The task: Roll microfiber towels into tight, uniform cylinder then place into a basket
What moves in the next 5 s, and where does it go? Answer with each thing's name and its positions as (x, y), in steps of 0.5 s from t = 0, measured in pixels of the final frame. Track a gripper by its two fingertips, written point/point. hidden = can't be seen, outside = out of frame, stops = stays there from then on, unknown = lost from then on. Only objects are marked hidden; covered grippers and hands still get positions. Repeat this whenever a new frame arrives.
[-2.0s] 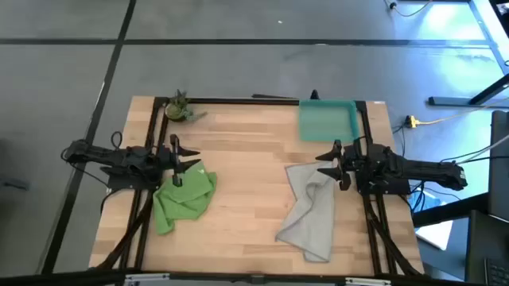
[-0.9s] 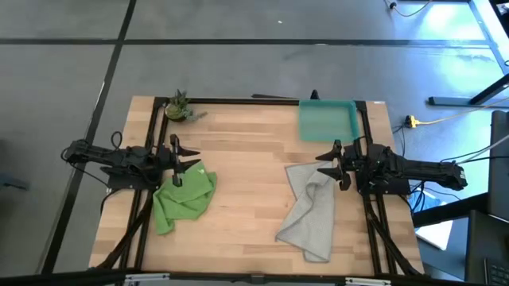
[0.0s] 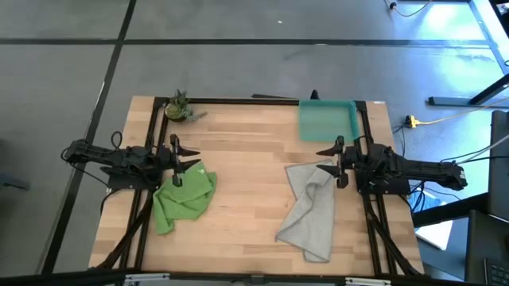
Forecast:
robot's left gripper: (201, 154)/(201, 160) (201, 154)/(201, 160) (201, 154)/(201, 160) (199, 153)/(200, 159) (197, 156)/(197, 157) (204, 163)/(204, 163) (196, 186)/(196, 186) (198, 174)/(198, 175) (198, 165)/(200, 167) (200, 168)/(203, 171) (202, 169)/(204, 172)

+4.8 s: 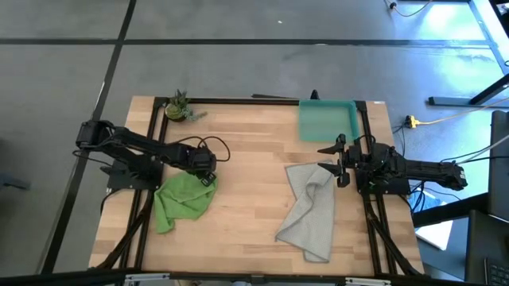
green microfiber towel: (185, 195) (186, 194) (212, 175) (221, 169) (228, 165) stops
robot's left gripper: (202, 169)/(204, 171) (206, 169)/(207, 169) (235, 147)/(235, 147) (257, 144)/(257, 144) (258, 145)/(260, 149) (227, 149)/(229, 152) (195, 170)/(198, 172) (188, 175)/(192, 177) (192, 173)/(196, 175) (191, 173)/(192, 174) (191, 172)/(191, 172)

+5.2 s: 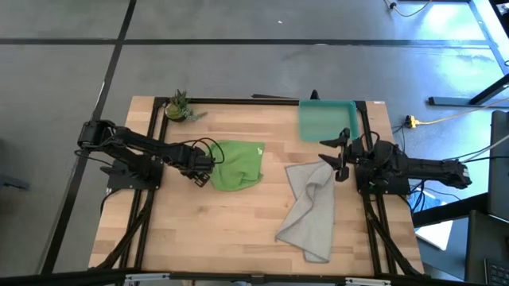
green microfiber towel: (230, 165) (230, 165) (230, 165) (230, 165) (230, 165) (230, 165) (232, 161) (239, 145) (243, 128) (244, 111) (245, 122)
robot's left gripper: (191, 172)/(191, 172) (191, 172)/(191, 172) (191, 172)/(191, 172) (191, 172)/(191, 172) (191, 172)/(191, 172) (191, 172)/(191, 172) (188, 166)/(188, 166) (192, 143)/(192, 143) (196, 114)/(196, 114) (193, 93)/(193, 93) (203, 114)/(203, 114)
robot's right gripper: (318, 154)/(319, 142) (299, 153)/(301, 142) (276, 152)/(277, 148) (259, 149)/(261, 144) (261, 147)/(263, 142) (261, 148)/(263, 144) (260, 141)/(260, 141) (266, 124)/(266, 124) (279, 107)/(279, 107) (283, 94)/(283, 94) (281, 113)/(281, 113)

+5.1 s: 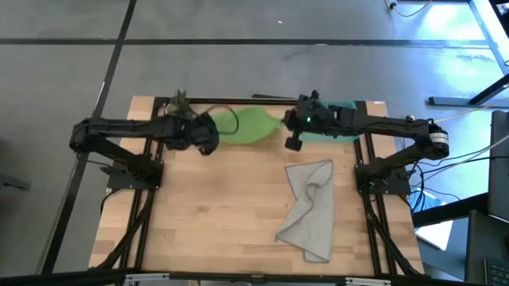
green microfiber towel: (245, 126) (243, 150) (242, 158) (242, 164) stops
robot's left gripper: (204, 125)/(204, 125) (203, 162)/(203, 162) (199, 188)/(199, 188) (199, 190)/(199, 192) (199, 199)/(199, 203) (205, 174)/(206, 179) (200, 163)/(202, 166) (199, 178)/(200, 182) (207, 190)/(208, 194) (199, 169)/(201, 172) (198, 179)/(199, 182)
robot's right gripper: (282, 122)/(282, 122) (283, 157)/(283, 157) (288, 180)/(288, 180) (288, 183)/(288, 180) (286, 188)/(285, 179) (278, 192)/(277, 183) (276, 188)/(276, 179) (276, 175)/(277, 167) (275, 162)/(277, 153) (269, 183)/(268, 174) (270, 172)/(270, 163)

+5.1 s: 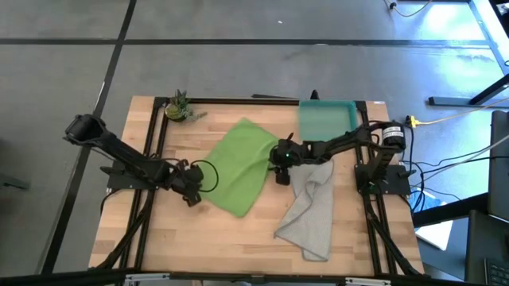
green microfiber towel: (239, 166) (241, 166) (242, 165) (242, 165) (242, 165) (243, 165) (243, 165) (244, 159) (245, 152) (247, 146) (247, 145)
robot's left gripper: (200, 184)/(201, 187) (210, 183)/(211, 187) (202, 174)/(203, 177) (204, 187)/(206, 191) (211, 189)/(212, 193) (211, 189)/(212, 192) (212, 189)/(213, 193) (212, 189)/(213, 193) (212, 189)/(212, 193) (214, 180)/(216, 184) (212, 167)/(216, 171)
robot's right gripper: (270, 169)/(271, 160) (268, 162)/(268, 153) (264, 185)/(262, 176) (265, 175)/(264, 167) (270, 180)/(268, 171) (275, 212)/(269, 204) (272, 207)/(269, 201) (263, 189)/(263, 189) (262, 146)/(262, 146) (264, 132)/(264, 132) (263, 133)/(263, 133)

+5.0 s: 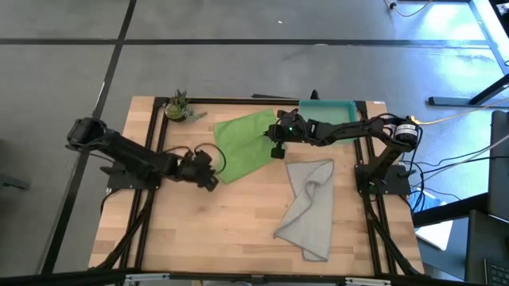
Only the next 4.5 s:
robot's left gripper: (212, 167)/(216, 171) (212, 161)/(216, 164) (214, 164)/(217, 166) (217, 165)/(219, 168) (219, 161)/(219, 161) (216, 137)/(216, 137) (218, 131)/(218, 131) (215, 127)/(217, 129) (225, 133)/(227, 135) (225, 146)/(228, 150)
robot's right gripper: (263, 133)/(263, 133) (263, 133)/(263, 133) (263, 133)/(263, 133) (263, 133)/(263, 133) (265, 128)/(265, 128) (271, 117)/(271, 117) (273, 115)/(273, 115) (272, 117)/(273, 114) (267, 136)/(268, 130) (270, 144)/(271, 139)

